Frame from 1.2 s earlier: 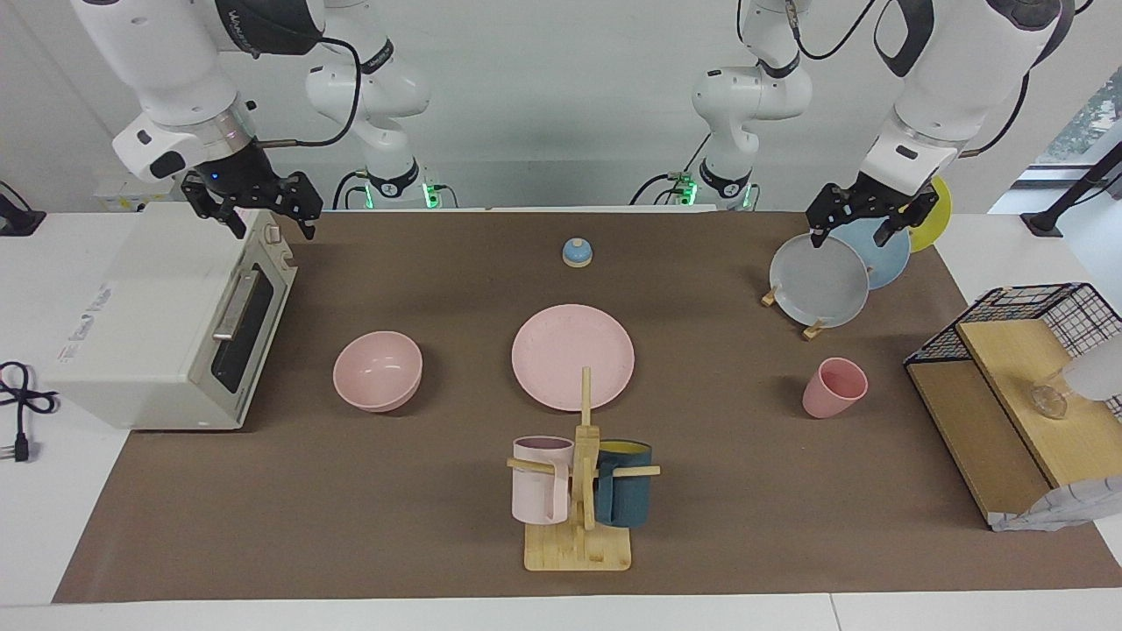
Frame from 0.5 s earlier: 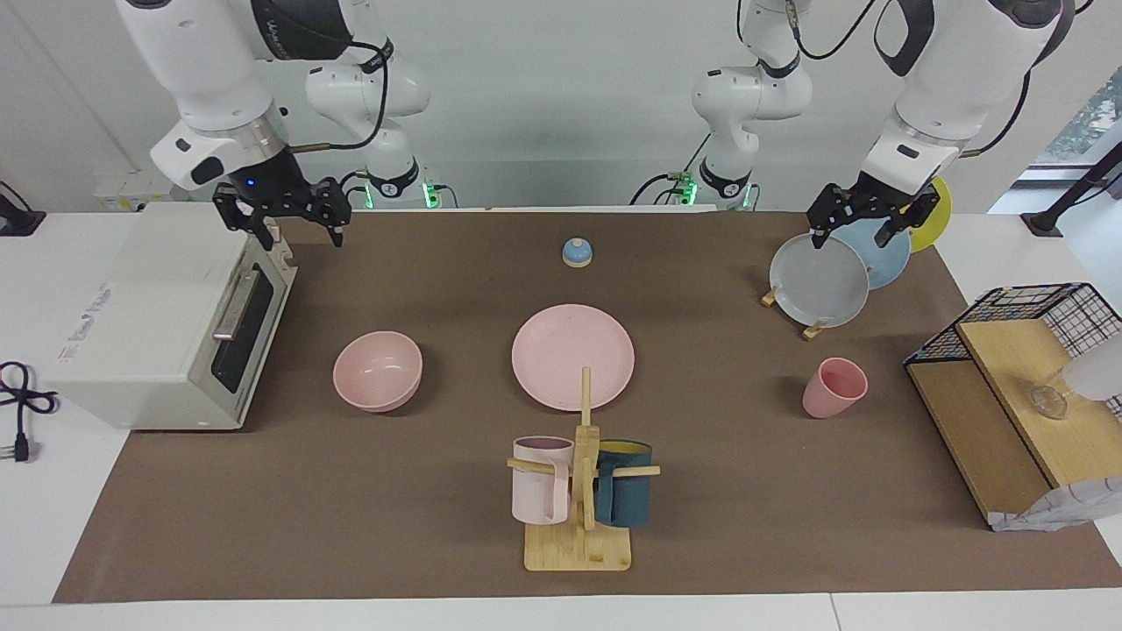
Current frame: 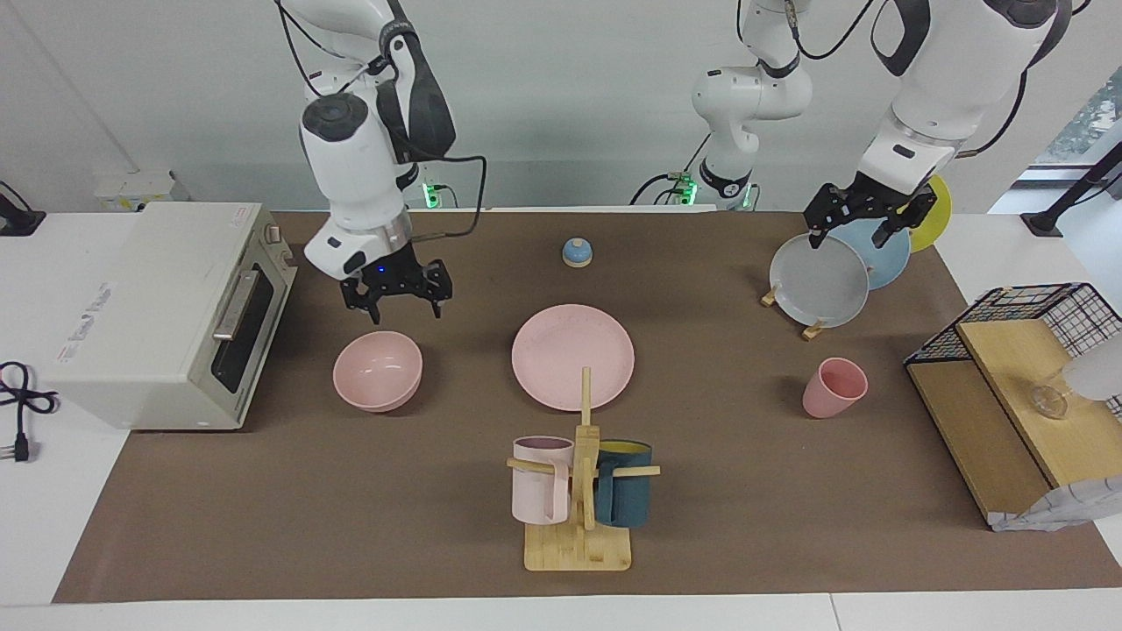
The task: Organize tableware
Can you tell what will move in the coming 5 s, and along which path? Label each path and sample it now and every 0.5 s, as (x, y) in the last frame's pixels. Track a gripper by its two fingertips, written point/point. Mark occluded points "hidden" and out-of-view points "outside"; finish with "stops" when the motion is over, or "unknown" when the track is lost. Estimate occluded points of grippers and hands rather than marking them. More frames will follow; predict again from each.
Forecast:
pink bowl: (377, 370) (377, 370) (379, 370) (440, 360) (501, 351) (561, 342) (568, 340) stops
pink cup: (835, 387) (835, 387) (835, 387) (835, 387) (835, 387) (835, 387) (835, 387) (835, 387) (838, 387) (800, 330) (686, 311)
robot's left gripper: (818, 244)/(877, 243) (817, 247)/(875, 246) (813, 248)/(873, 248) (813, 249)/(872, 248) (813, 299)/(870, 297) (817, 387)/(870, 385) (807, 392)/(859, 389) (801, 394)/(839, 391) (819, 394)/(821, 394) (793, 332)/(796, 331) (620, 276)/(622, 275)
robot's right gripper: (380, 321)/(435, 316) (400, 354)/(449, 347) (413, 361)/(430, 359) (437, 344)/(440, 343) (578, 324)/(581, 324) (599, 345)/(601, 345) (605, 343)/(607, 343) (594, 343)/(616, 342) (470, 325)/(529, 324) (300, 264)/(363, 266) (251, 246)/(312, 247)

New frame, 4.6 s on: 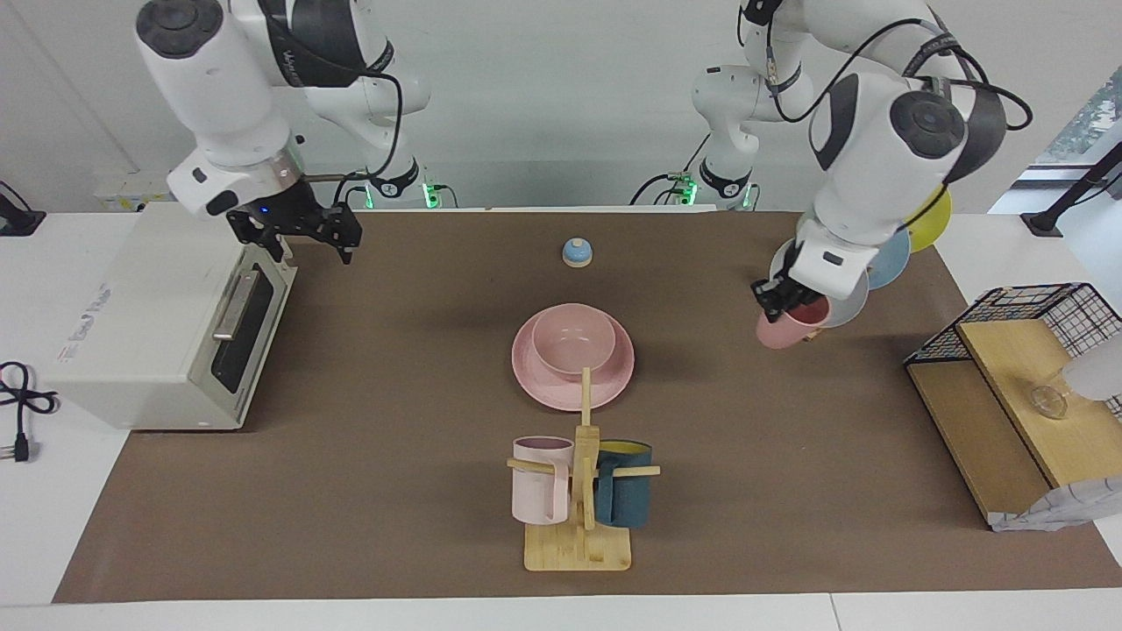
pink cup: (792, 319) (671, 310) (580, 308) (579, 325) (579, 334) stops
robot's left gripper: (774, 320)/(776, 319) (600, 276)/(602, 275) (557, 318)/(559, 317) (558, 334)/(560, 333) (561, 344)/(563, 343) (560, 348)/(565, 346) (557, 345)/(597, 326) (703, 301)/(752, 280) (836, 273)/(893, 263) (816, 257)/(873, 252) (811, 232)/(868, 229)
robot's right gripper: (282, 257)/(345, 258) (249, 245)/(310, 246) (220, 236)/(283, 236) (234, 235)/(297, 236) (258, 237)/(319, 236) (260, 241)/(321, 240) (252, 236)/(314, 236) (239, 234)/(300, 235) stops

